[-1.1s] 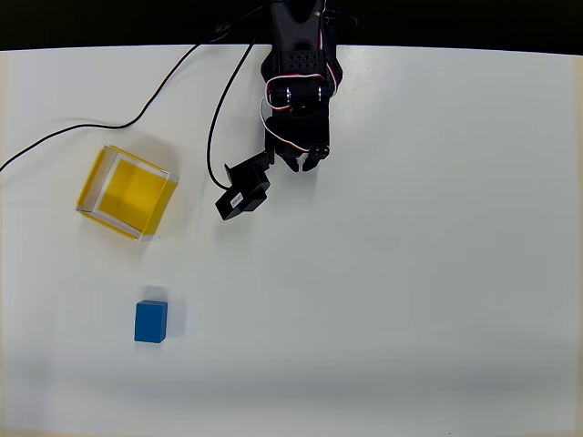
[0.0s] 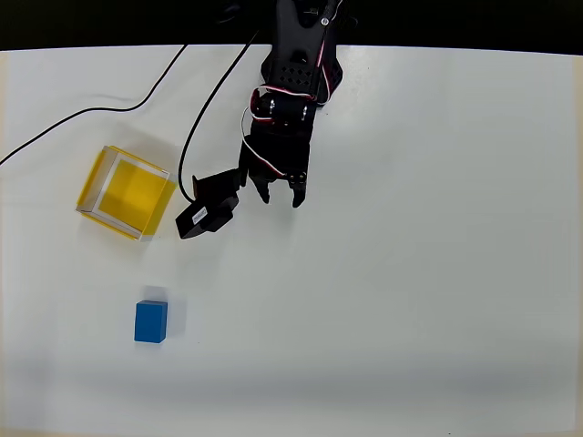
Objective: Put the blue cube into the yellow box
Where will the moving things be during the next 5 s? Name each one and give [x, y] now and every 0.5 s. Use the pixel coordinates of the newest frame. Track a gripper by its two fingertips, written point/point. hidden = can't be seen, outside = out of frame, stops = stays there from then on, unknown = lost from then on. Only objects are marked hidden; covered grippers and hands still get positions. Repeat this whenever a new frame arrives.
blue cube: [150, 321] [150, 321] [150, 321] [150, 321] [150, 321] [150, 321] [150, 321] [142, 322] [142, 324] [153, 314] [154, 280]
gripper: [268, 204]/[288, 208] [173, 250]/[213, 267] [109, 263]/[156, 293] [111, 283]/[162, 315] [106, 304]/[158, 335] [115, 310]/[165, 341] [123, 312]/[167, 337] [124, 319]/[146, 332] [124, 324]/[145, 335] [143, 328]/[166, 339] [139, 278]/[162, 293]

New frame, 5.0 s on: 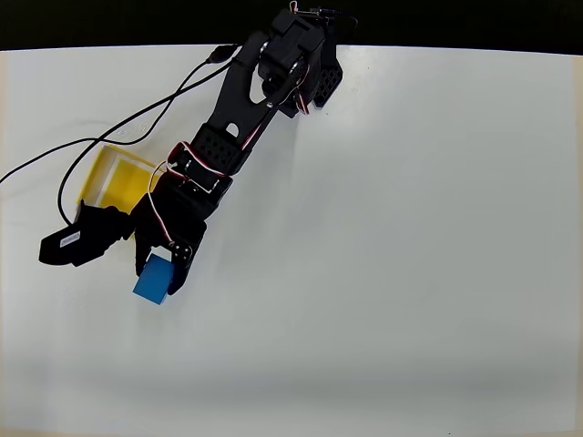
blue cube: [154, 280] [143, 225] [126, 191] stops
gripper: [139, 278]/[162, 293] [129, 216]/[149, 234] [111, 185]/[128, 205] [117, 177]/[132, 196] [111, 178]/[137, 212] [130, 231]/[150, 246] [223, 243]/[229, 244] [260, 219]/[262, 219] [264, 203]/[265, 203] [284, 177]/[284, 177] [286, 170]/[286, 170]

